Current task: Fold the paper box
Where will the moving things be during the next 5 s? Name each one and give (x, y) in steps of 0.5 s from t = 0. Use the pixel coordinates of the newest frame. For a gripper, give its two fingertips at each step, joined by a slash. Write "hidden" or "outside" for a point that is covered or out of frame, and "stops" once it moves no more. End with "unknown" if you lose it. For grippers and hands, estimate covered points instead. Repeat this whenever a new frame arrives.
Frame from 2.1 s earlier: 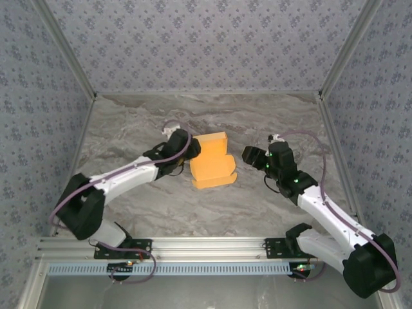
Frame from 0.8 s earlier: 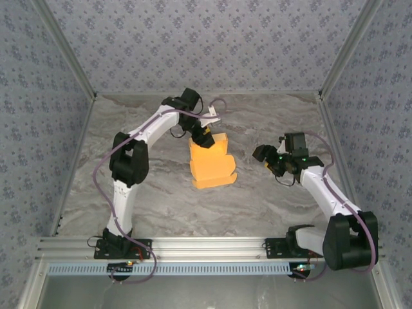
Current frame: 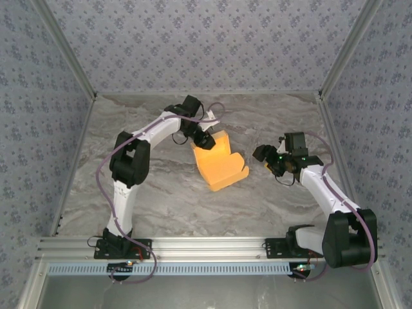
orange paper box: (218, 161) (216, 153) (217, 152) (221, 153) (215, 157) (214, 151) (214, 149) (214, 149) (214, 150) (212, 152) (213, 155)
robot's left gripper: (211, 141)/(214, 145) (203, 140)/(209, 141) (201, 142)/(208, 142) (184, 125)/(199, 124) (170, 146)/(184, 142) (166, 152)/(180, 148) (178, 130)/(191, 132) (179, 111)/(189, 98) (194, 131)/(201, 120) (197, 138)/(202, 130) (199, 139)/(202, 133)
robot's right gripper: (254, 156)/(264, 165) (241, 154)/(251, 165) (237, 162)/(239, 164) (241, 149)/(243, 149) (226, 146)/(226, 145) (221, 140)/(227, 128) (255, 143)/(263, 145) (246, 139)/(249, 157) (234, 131)/(235, 148) (230, 133)/(231, 148) (230, 136)/(232, 150)

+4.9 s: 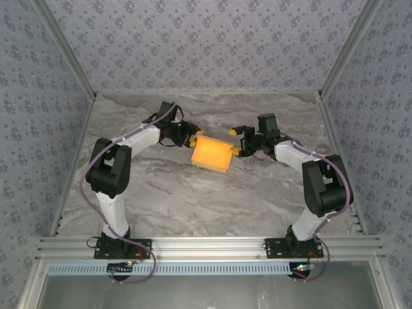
robot's left gripper: (199, 139)/(202, 133) (197, 152)/(200, 147) (191, 155)/(195, 151) (187, 153)/(194, 148) (191, 162)/(200, 160) (193, 159)/(198, 158) (191, 159)/(197, 157) (192, 159)/(197, 157) (183, 163)/(193, 158) (185, 162)/(192, 159) (189, 160)/(193, 158)
robot's right gripper: (229, 135)/(231, 149) (230, 140)/(234, 154) (234, 135)/(245, 147) (227, 156)/(237, 157) (226, 158)/(233, 159) (228, 160)/(238, 162) (232, 161)/(241, 162) (227, 163)/(236, 159) (226, 165)/(235, 162) (231, 158)/(240, 159) (225, 155)/(232, 161)

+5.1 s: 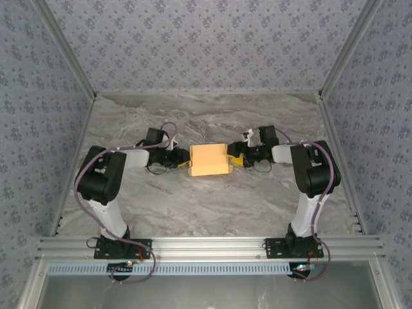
orange paper box: (209, 160) (208, 158) (210, 159) (214, 164) (217, 166) (218, 165) (218, 163) (215, 166) (213, 168) (212, 169) (210, 169)
robot's left gripper: (189, 160)/(192, 158) (187, 160)/(190, 157) (181, 157)/(190, 151) (198, 156)/(211, 174) (206, 158)/(212, 176) (208, 160)/(212, 173) (209, 158)/(212, 168) (204, 166)/(206, 176) (201, 168)/(203, 181) (200, 162)/(202, 179) (187, 151)/(194, 170)
robot's right gripper: (224, 154)/(230, 161) (217, 152)/(222, 159) (218, 154)/(221, 160) (225, 159)/(228, 167) (225, 162)/(228, 171) (224, 161)/(227, 170) (224, 158)/(229, 171) (245, 148)/(251, 164) (246, 158)/(257, 162) (235, 168)/(245, 160) (233, 173)/(242, 159)

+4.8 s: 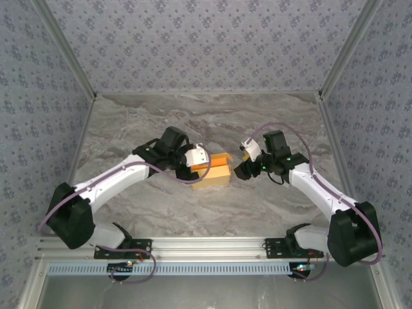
orange paper box: (211, 171) (209, 167) (207, 164) (207, 164) (207, 161) (208, 159) (209, 159) (212, 158) (212, 158) (211, 159) (209, 160)
robot's left gripper: (197, 154)/(201, 173) (163, 135)/(181, 148) (164, 137)/(179, 134) (166, 152)/(183, 149) (177, 158)/(191, 158) (179, 154)/(192, 154) (180, 155)/(194, 155) stops
robot's right gripper: (234, 170)/(243, 160) (231, 177)/(238, 158) (223, 181)/(223, 159) (228, 156)/(237, 148) (224, 156)/(231, 153) (225, 154)/(234, 153) (222, 139)/(232, 142) (222, 145)/(229, 148) (222, 143)/(230, 146) (222, 143)/(226, 144) (224, 144)/(226, 145)

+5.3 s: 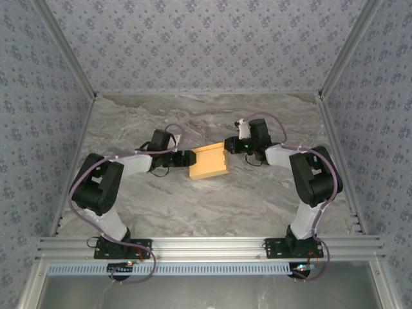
orange paper box: (208, 161) (207, 165) (205, 170) (198, 182) (196, 190) (196, 190) (197, 189) (196, 186) (194, 181) (194, 169) (193, 165)
robot's left gripper: (182, 158)/(196, 157) (182, 157)/(196, 157) (177, 157)/(192, 158) (175, 169)/(191, 166) (176, 170)/(192, 166) (175, 175)/(192, 174) (173, 178)/(191, 178) (174, 177)/(192, 176) (175, 175)/(193, 173) (173, 162)/(191, 158) (168, 171)/(187, 169)
robot's right gripper: (222, 144)/(224, 144) (218, 141)/(219, 140) (218, 140)/(224, 137) (220, 152)/(227, 152) (217, 156)/(224, 159) (218, 174)/(226, 179) (217, 181)/(224, 185) (218, 185)/(220, 186) (216, 175)/(217, 176) (217, 160)/(217, 160) (213, 155)/(214, 154)

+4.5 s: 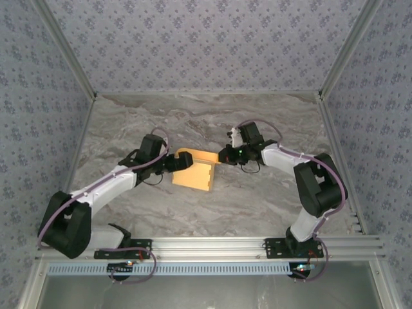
robot's left gripper: (173, 162)/(191, 158) (168, 171)/(187, 169) (166, 166)/(187, 162) (168, 164)/(188, 161) (161, 160)/(180, 157) (161, 167)/(181, 168) (165, 165)/(185, 163) stops
robot's right gripper: (217, 160)/(217, 161) (213, 155)/(214, 154) (211, 155)/(212, 154) (213, 153)/(214, 152) (216, 154)/(217, 153) (216, 154)/(217, 153) (216, 160)/(217, 157) (213, 167)/(215, 153) (210, 178)/(212, 163) (210, 144)/(217, 129) (201, 146)/(207, 141)

